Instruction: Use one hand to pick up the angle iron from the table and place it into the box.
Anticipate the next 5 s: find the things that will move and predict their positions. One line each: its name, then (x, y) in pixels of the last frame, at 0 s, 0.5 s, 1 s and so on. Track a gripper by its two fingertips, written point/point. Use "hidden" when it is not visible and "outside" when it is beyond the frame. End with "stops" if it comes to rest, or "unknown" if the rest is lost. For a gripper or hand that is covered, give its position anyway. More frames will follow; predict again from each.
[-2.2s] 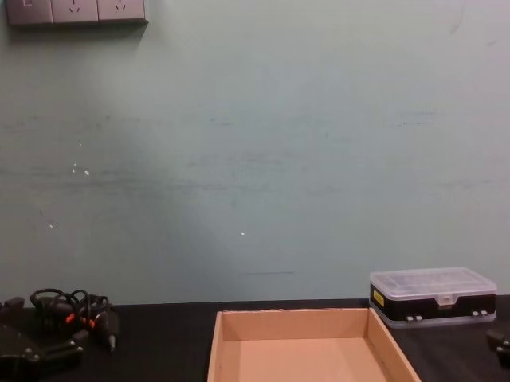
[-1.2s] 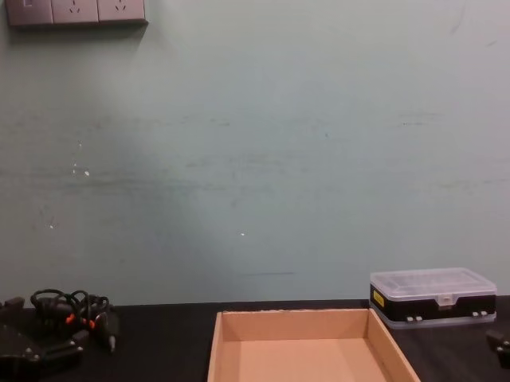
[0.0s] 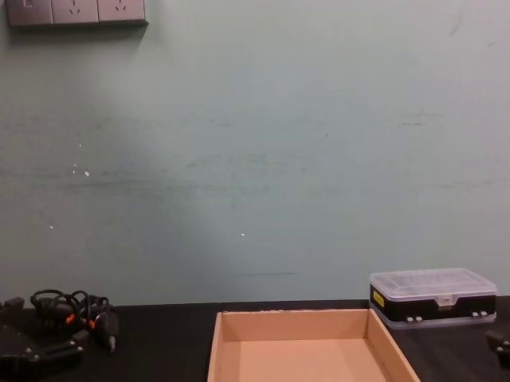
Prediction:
robot's right gripper: (494, 340)/outside (502, 326)/outside outside (504, 273)/outside (500, 343)/outside outside outside outside outside outside outside

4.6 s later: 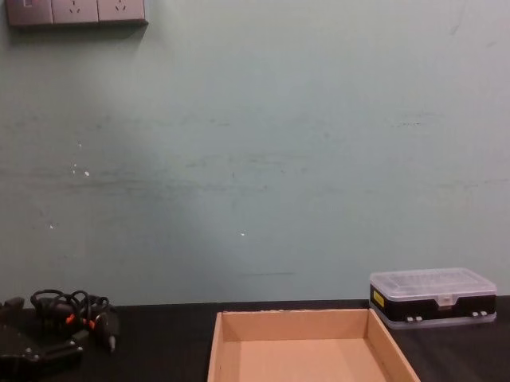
small silver angle bracket: hidden hidden hidden hidden (357, 336) (327, 340) (329, 354) (343, 359) (358, 364) (359, 370) (361, 375)
robot's right gripper: outside outside outside (399, 312)/(403, 308) (349, 325)/(352, 322) (317, 330)/(321, 327) (319, 344)/(323, 341) (329, 349)/(333, 345) (347, 355)/(351, 352) (341, 356)/(360, 339) (339, 323)/(376, 295)

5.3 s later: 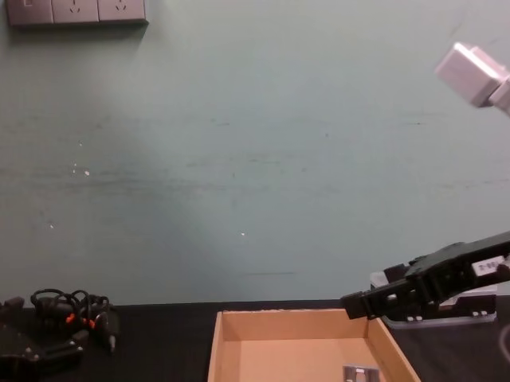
robot's right gripper: (350, 308)/(389, 278) (367, 368)/(410, 335) outside outside outside outside outside outside outside outside outside

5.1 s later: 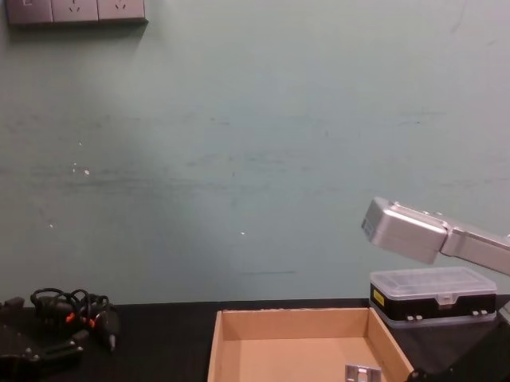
grey metal angle bracket: hidden hidden hidden hidden hidden (284, 353) (282, 361) (280, 371) (278, 380) stops
robot's right gripper: outside outside outside outside/(346, 374) (293, 340)/(301, 315) (264, 353)/(273, 329) (265, 371)/(273, 347) (269, 380)/(282, 342) (282, 350)/(302, 300) (293, 327)/(312, 275) outside/(299, 337)

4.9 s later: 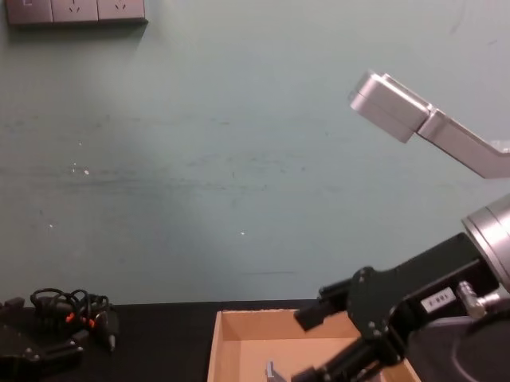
robot's right gripper: outside/(301, 322) outside outside outside outside outside outside outside outside (293, 312)/(295, 307) (318, 282)/(321, 278)

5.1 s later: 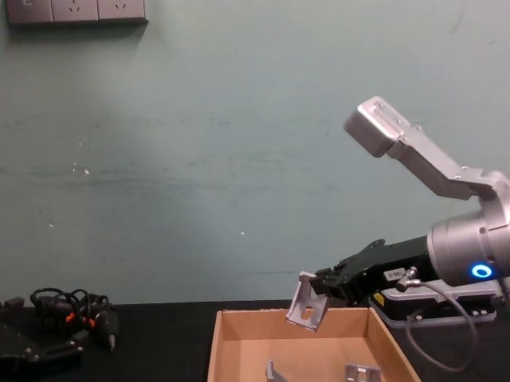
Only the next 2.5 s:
slotted silver angle bracket: (308, 302) (307, 320) (306, 339) (305, 358) stops
robot's right gripper: (316, 285)/(320, 282) (312, 314)/(315, 310) (309, 327)/(313, 322) (299, 318)/(320, 295) (303, 268)/(344, 232) (352, 256)/(398, 216)

